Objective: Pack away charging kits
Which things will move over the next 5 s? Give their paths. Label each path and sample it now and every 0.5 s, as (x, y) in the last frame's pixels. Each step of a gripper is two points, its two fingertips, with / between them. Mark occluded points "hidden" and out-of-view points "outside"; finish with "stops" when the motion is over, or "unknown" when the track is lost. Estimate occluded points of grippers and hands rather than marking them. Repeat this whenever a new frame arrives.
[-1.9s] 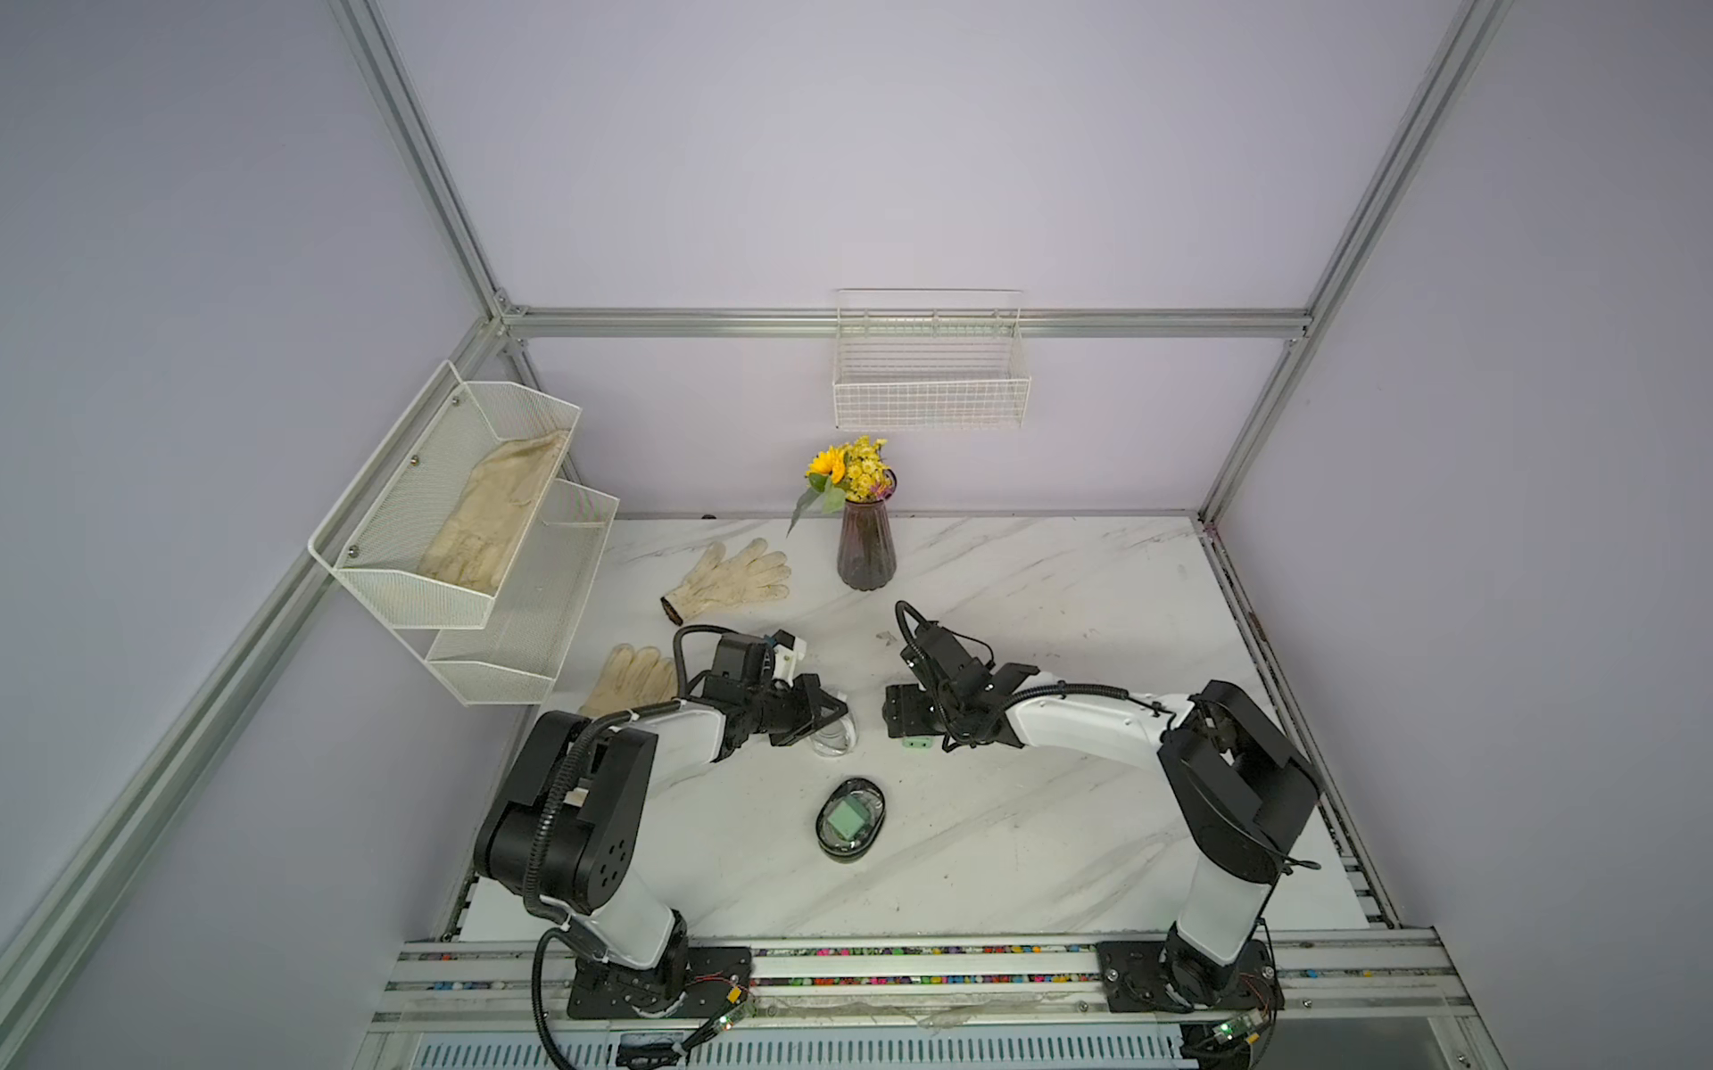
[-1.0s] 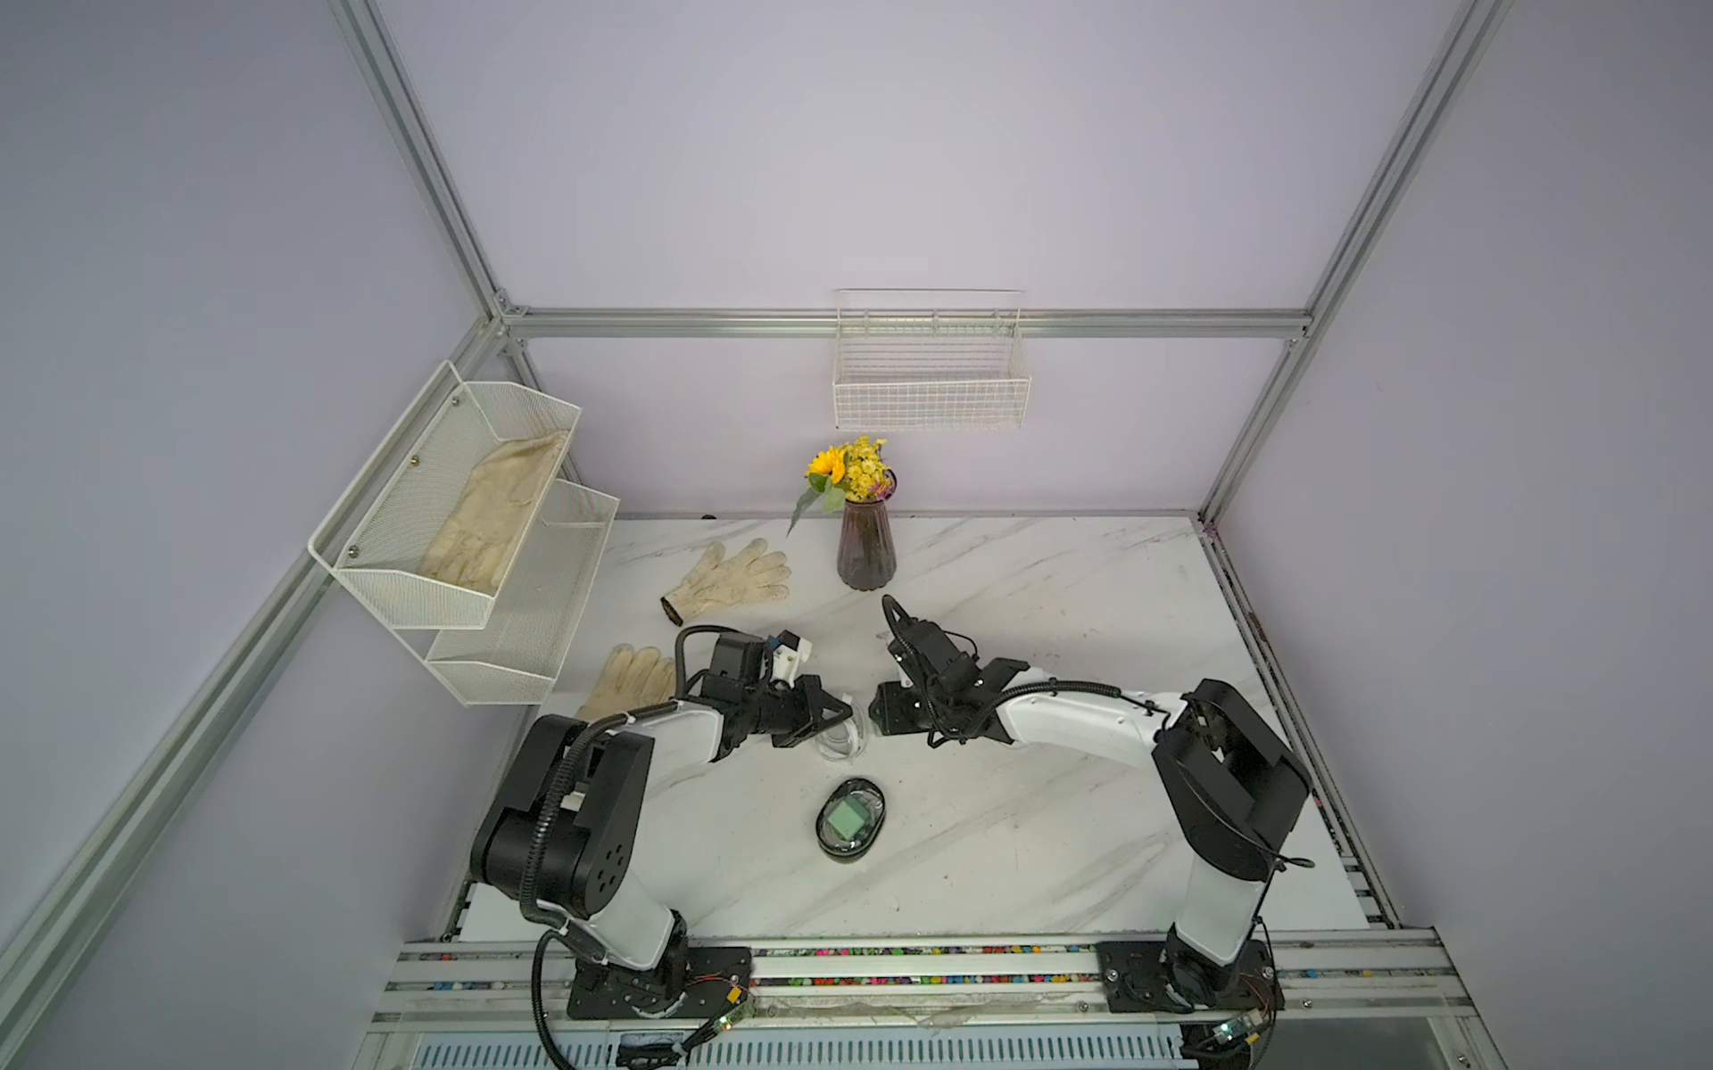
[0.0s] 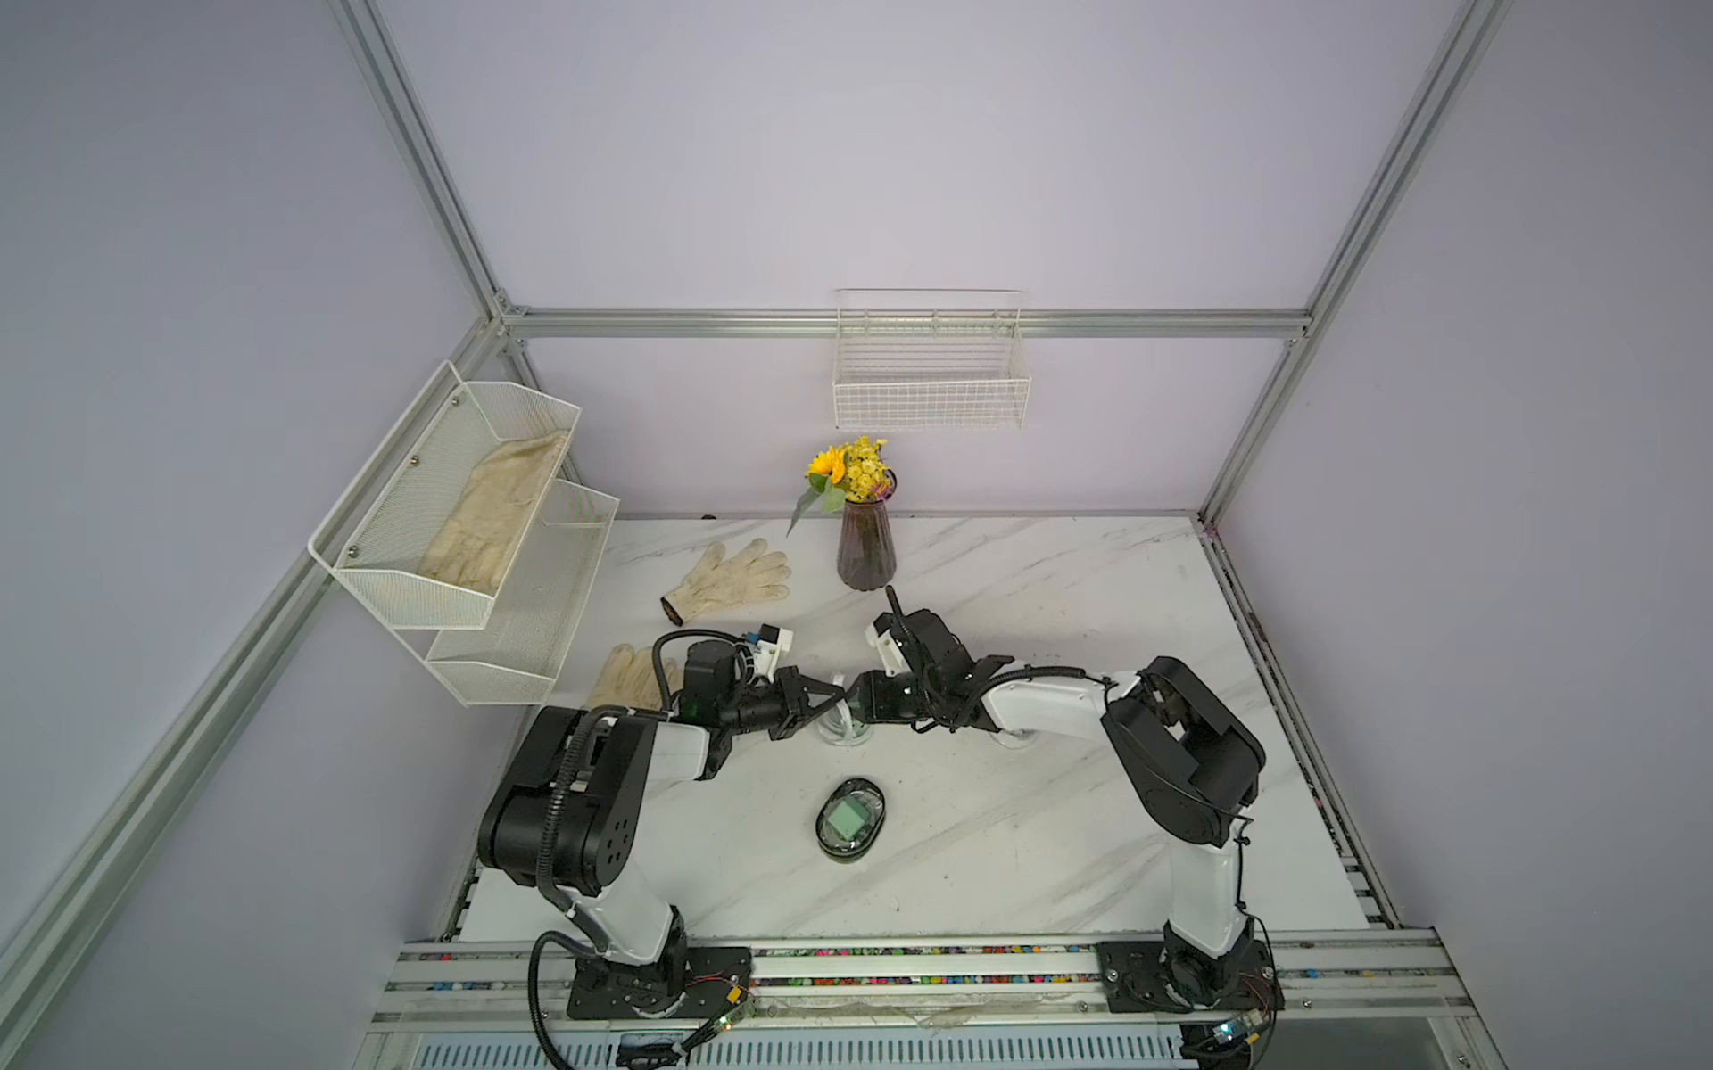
clear round pouch with white cable: (838, 720) (838, 722) (838, 724) (839, 725) (842, 725) (844, 726) (846, 730) (835, 723) (822, 682) (829, 641) (840, 637)
green charger block: (846, 717) (843, 720) (839, 724) (840, 726) (844, 729) (847, 731) (851, 734) (838, 730) (828, 688) (834, 648) (844, 642)
robot's left gripper: (844, 695)/(844, 695) (837, 710)/(838, 709) (820, 712)/(849, 693) (799, 721)/(834, 702) (808, 729)/(844, 711) (809, 736)/(845, 717) (831, 733)/(860, 713) (838, 737)/(850, 728) (826, 691)/(835, 678) (837, 647)/(844, 631) (845, 644)/(851, 627)
robot's right gripper: (839, 706)/(858, 708) (839, 709)/(863, 712) (855, 671)/(879, 675) (853, 705)/(868, 706) (860, 718)/(860, 718) (873, 720)/(873, 720) (863, 722)/(863, 722) (857, 723)/(857, 723) (863, 642)/(881, 638) (866, 664)/(881, 651) (867, 686)/(885, 670)

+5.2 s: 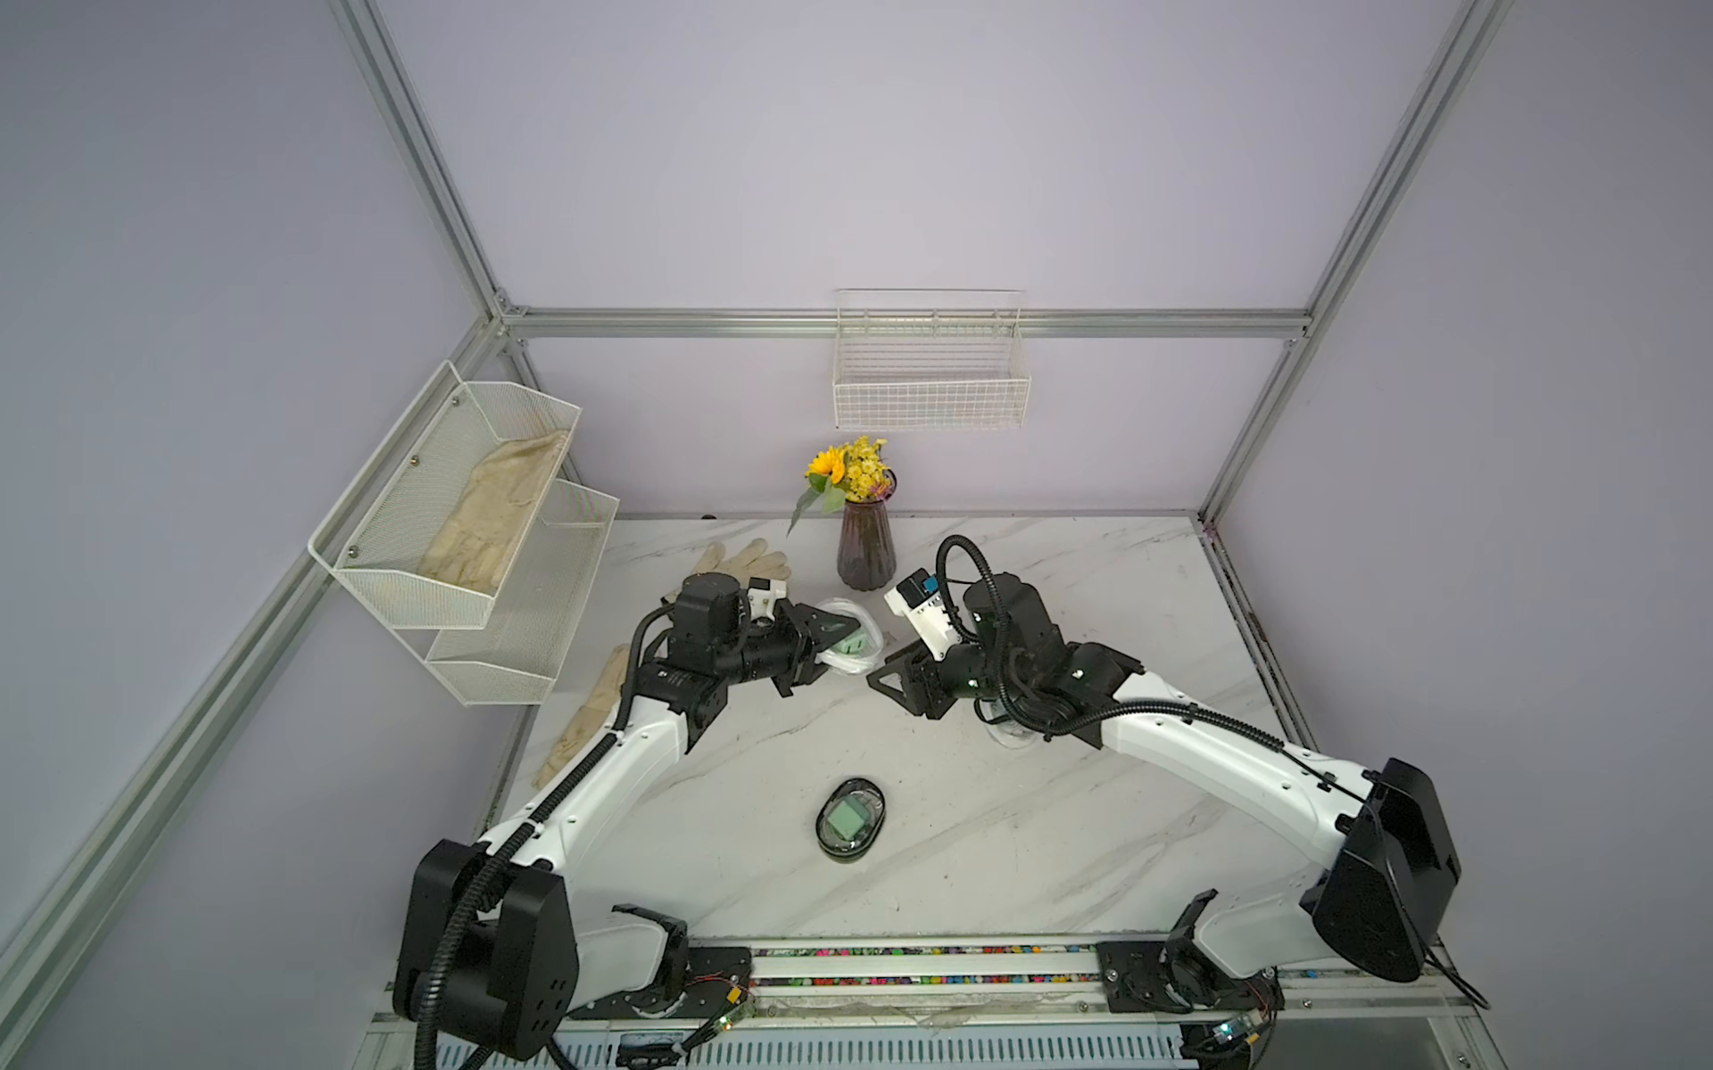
clear round pouch with white cable: (846, 637) (851, 631) (851, 629) (850, 631) (843, 633) (834, 622) (838, 630) (864, 679) (904, 710) (917, 727) (921, 675)
green charger block: (848, 642) (854, 637) (854, 637) (850, 640) (840, 641) (830, 629) (833, 635) (857, 683) (898, 711) (909, 725) (913, 673)
robot's left gripper: (852, 643)/(857, 626) (857, 639)/(862, 622) (856, 637)/(861, 620) (850, 634)/(856, 620) (837, 634)/(846, 622) (834, 629)/(842, 619) (844, 638)/(848, 633) (872, 675)/(876, 676) (921, 707)/(924, 710) (928, 727)/(933, 730) (914, 682)/(935, 696)
robot's right gripper: (869, 680)/(885, 666) (874, 669)/(874, 669) (882, 660)/(882, 660) (882, 664)/(882, 664) (878, 671)/(878, 671) (874, 659)/(874, 659) (865, 602)/(865, 602) (873, 621)/(873, 620) (932, 659)/(951, 627) (927, 691)/(927, 689) (940, 643)/(940, 642)

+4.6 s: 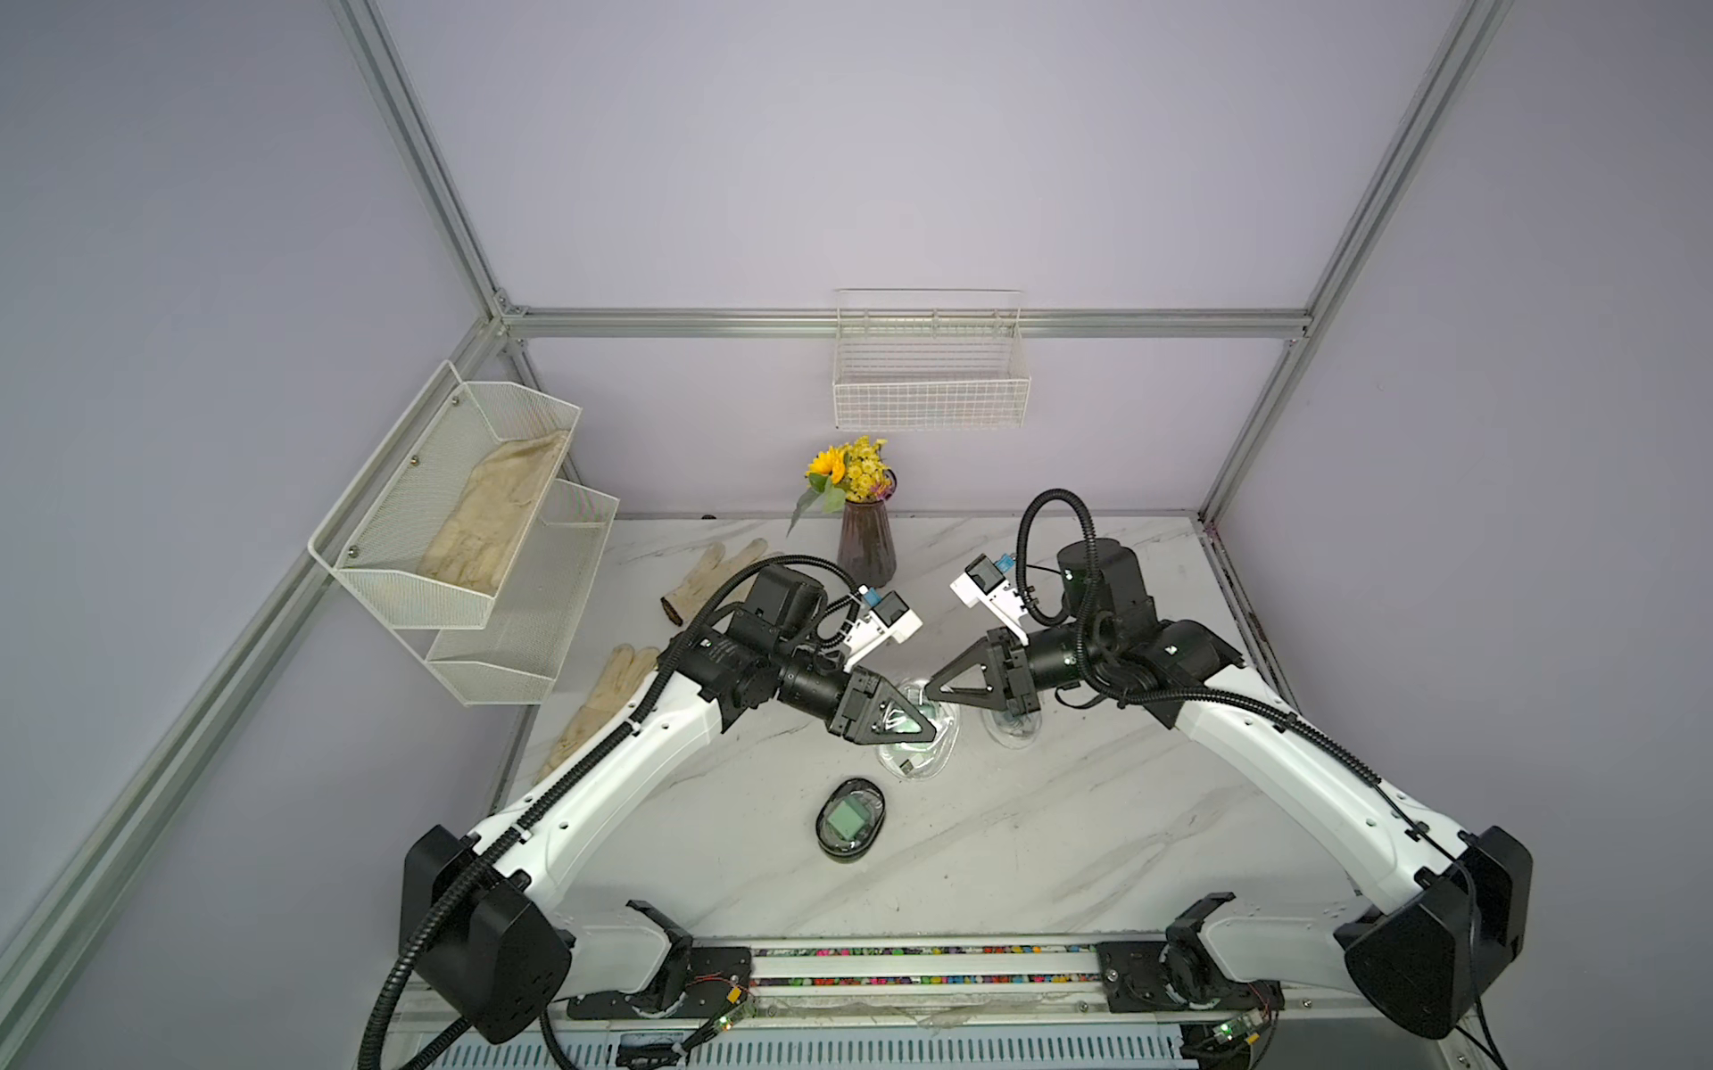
clear round pouch with white cable: (918, 730) (922, 661) (914, 631) (909, 649) (908, 671) (903, 683) (913, 657) (926, 623) (886, 605) (865, 608) (867, 610)
green charger block: (910, 728) (914, 659) (903, 633) (896, 652) (893, 671) (894, 683) (911, 653) (923, 617) (886, 606) (865, 610) (867, 612)
robot's left gripper: (927, 728)/(932, 732) (909, 670)/(934, 681) (933, 618)/(939, 617) (914, 659)/(921, 659) (925, 674)/(930, 674) (917, 680)/(921, 679) (900, 641)/(919, 642) (921, 620)/(939, 616) (900, 599)/(906, 594) (867, 599)/(870, 588) (865, 605)/(867, 592)
robot's right gripper: (928, 693)/(928, 693) (945, 626)/(945, 626) (953, 617)/(953, 618) (946, 603)/(945, 601) (937, 655)/(936, 653) (932, 679)/(932, 679) (946, 668)/(946, 668) (962, 634)/(961, 634) (956, 630)/(955, 635) (906, 649)/(917, 640) (888, 667)/(898, 659)

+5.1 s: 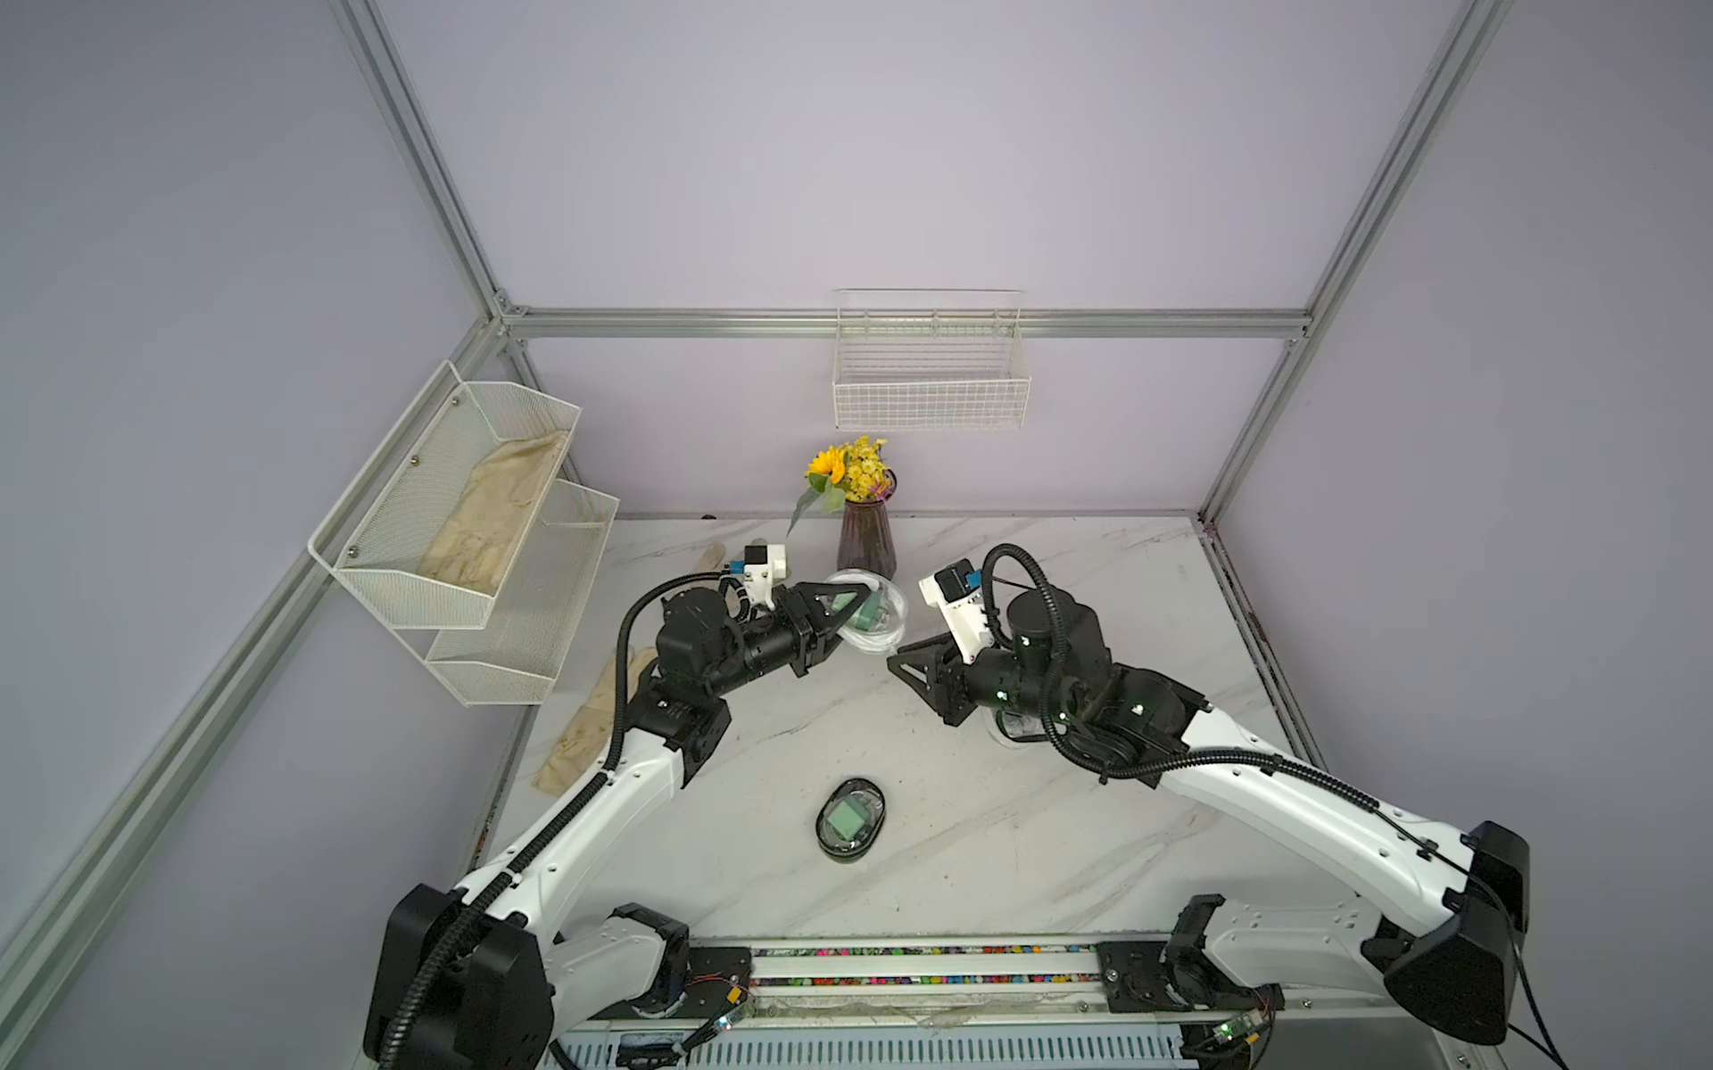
robot's right gripper: (887, 665)/(896, 658) (883, 658)/(890, 653) (886, 657)/(886, 657) (898, 649)/(898, 649) (904, 651)/(904, 650) (872, 670)/(883, 658) (859, 664)/(870, 651) (852, 660)/(862, 649) (853, 649)/(857, 645) (871, 638)/(871, 638) (878, 628)/(878, 628)

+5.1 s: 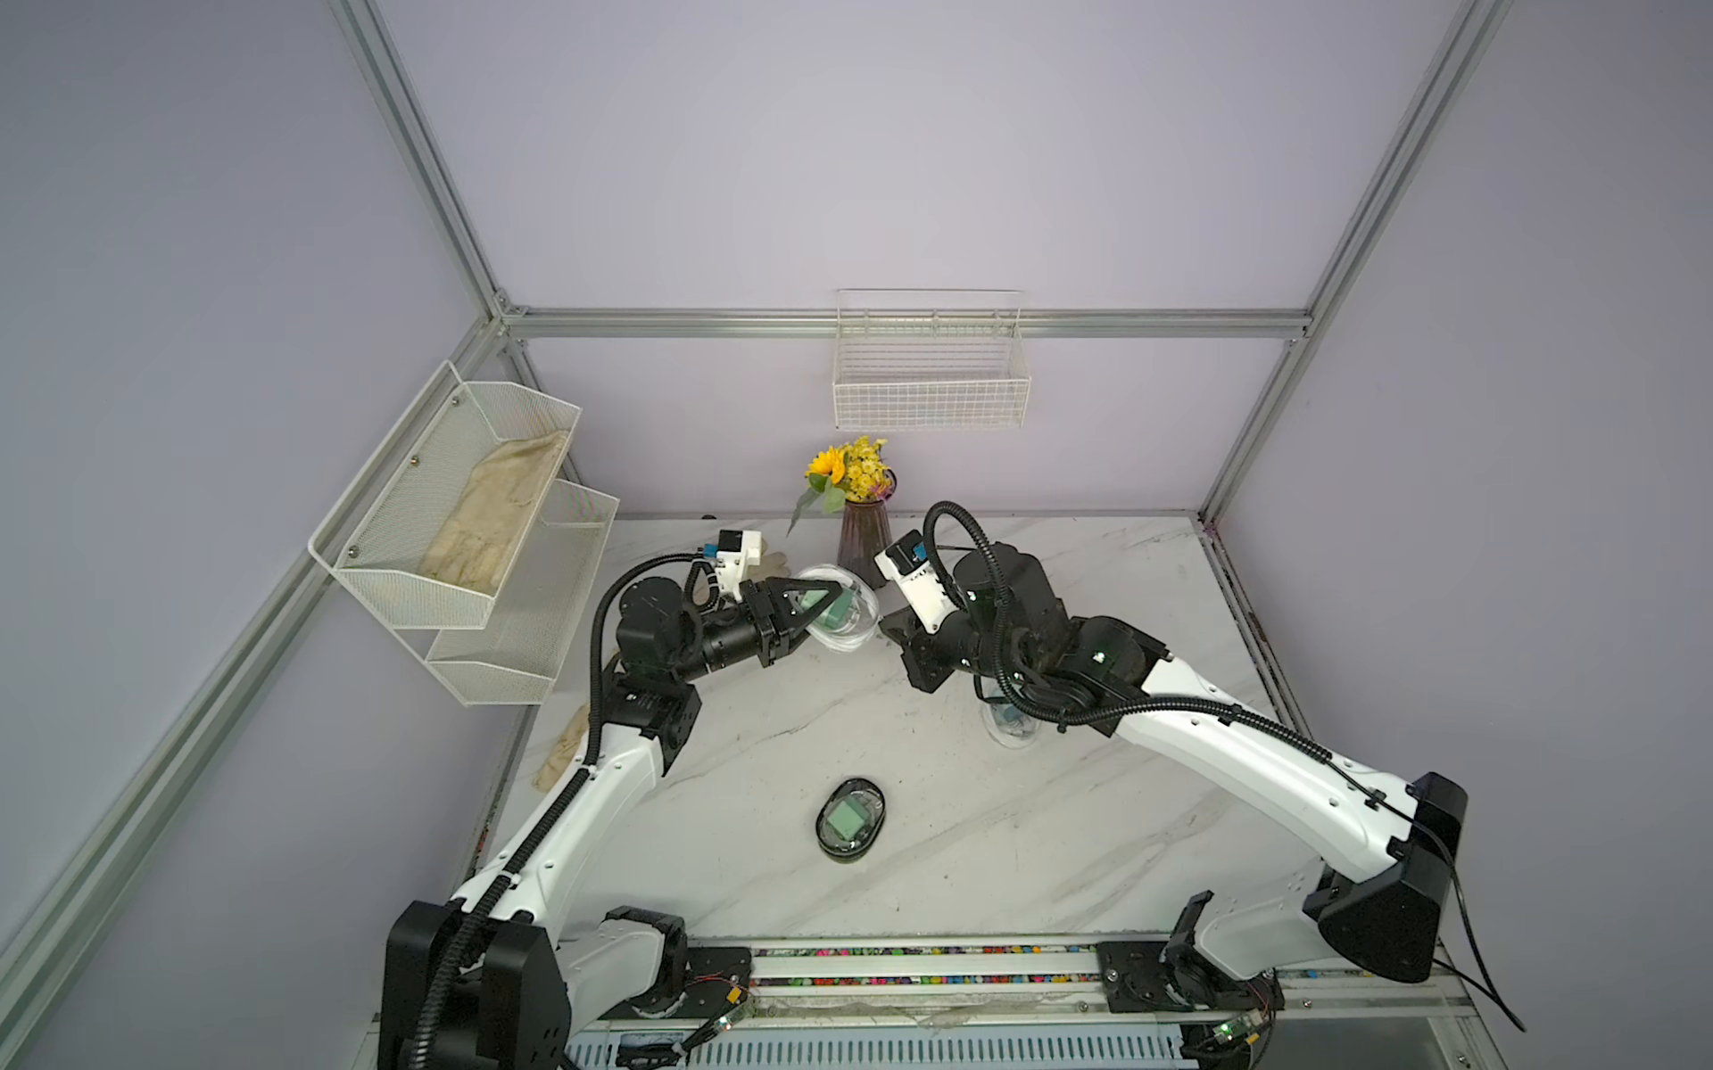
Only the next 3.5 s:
clear round pouch with white cable: (838, 607) (838, 605) (850, 628) (854, 658) (855, 698) (849, 699) stops
green charger block: (835, 610) (838, 607) (845, 631) (852, 660) (853, 698) (847, 699) stops
robot's left gripper: (837, 601)/(839, 590) (843, 601)/(844, 595) (858, 625)/(862, 624) (856, 652)/(867, 646) (833, 699)/(878, 676) (715, 678)/(782, 665) (659, 678)/(726, 674) (648, 660)/(713, 654)
robot's right gripper: (883, 624)/(883, 624) (884, 612)/(884, 612) (893, 627)/(893, 627) (922, 641)/(976, 603) (978, 602)/(1042, 580) (1087, 577)/(1152, 577) (1088, 631)/(1145, 635) (1091, 617)/(1148, 622)

